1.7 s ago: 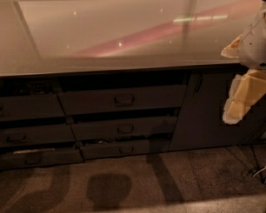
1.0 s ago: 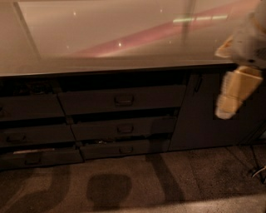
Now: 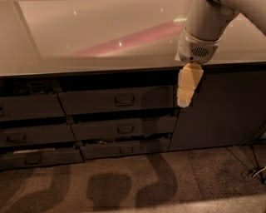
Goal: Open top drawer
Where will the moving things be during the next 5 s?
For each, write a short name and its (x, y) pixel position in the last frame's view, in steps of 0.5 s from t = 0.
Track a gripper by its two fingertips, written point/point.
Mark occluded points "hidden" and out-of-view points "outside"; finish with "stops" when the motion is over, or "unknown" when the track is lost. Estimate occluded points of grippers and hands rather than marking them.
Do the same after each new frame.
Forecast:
robot gripper: (175, 59)/(182, 106) (166, 58)/(185, 104) (159, 57)/(185, 102) (156, 56)/(184, 102) (157, 57)/(184, 105) (159, 68)/(187, 121) (160, 74)/(187, 128) (160, 75)/(186, 130) (164, 76)/(187, 124) (167, 78)/(188, 121) (167, 78)/(188, 120)

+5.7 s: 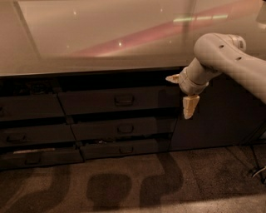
robot gripper: (166, 79)/(187, 118) (167, 80)/(188, 121) (167, 79)/(186, 120) (166, 77)/(182, 120) (167, 76)/(179, 120) (167, 80)/(179, 119) (168, 83)/(180, 118) (168, 83)/(181, 117) (168, 83)/(182, 116) (169, 83)/(181, 114) (168, 84)/(176, 107)

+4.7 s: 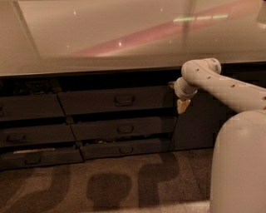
robot gripper: (168, 83)/(180, 113) (168, 84)/(175, 104) (168, 84)/(172, 97) (168, 84)/(172, 97) (168, 84)/(172, 97) (169, 84)/(172, 96) (170, 84)/(172, 95) (170, 84)/(173, 95) (171, 85)/(174, 96) stops

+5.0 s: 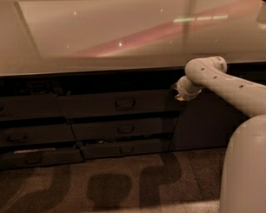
dark drawer with metal handle: (123, 100) (123, 101) (123, 101) (123, 102) (123, 102) (123, 103) (123, 104) (123, 105) stops
robot gripper: (171, 87)/(175, 97) (172, 87)/(175, 98) (172, 88)/(175, 99) (173, 89)/(176, 100) (174, 91)/(177, 101) (174, 93)/(177, 103) (174, 94)/(177, 104) (175, 96)/(177, 106) (175, 97)/(178, 107) (174, 97)/(178, 108) (175, 99)/(178, 110)

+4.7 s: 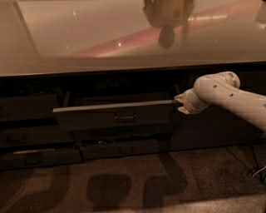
dark drawer with metal handle: (123, 106) (123, 107) (123, 108) (123, 108) (123, 109) (123, 110) (123, 111) stops
robot gripper: (174, 98)/(178, 109) (175, 99)/(179, 110) (175, 100)/(179, 111) (175, 101)/(180, 112) (176, 102)/(180, 114) (176, 104)/(181, 116) (177, 106)/(182, 118) (177, 106)/(182, 118) (180, 105)/(183, 112) (183, 102)/(184, 106) (182, 102)/(184, 106)

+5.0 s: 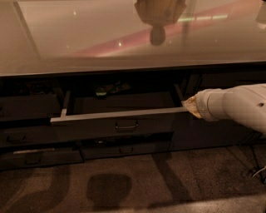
robot gripper: (182, 102)/(184, 106) (184, 105)/(185, 108) (183, 107)/(184, 110) (181, 106)/(182, 109) (180, 103)/(181, 106) (182, 89)/(183, 92) (184, 75)/(185, 79) (184, 77)/(185, 80) (181, 85)/(182, 89) (177, 93)/(178, 97) (176, 94)/(177, 98)

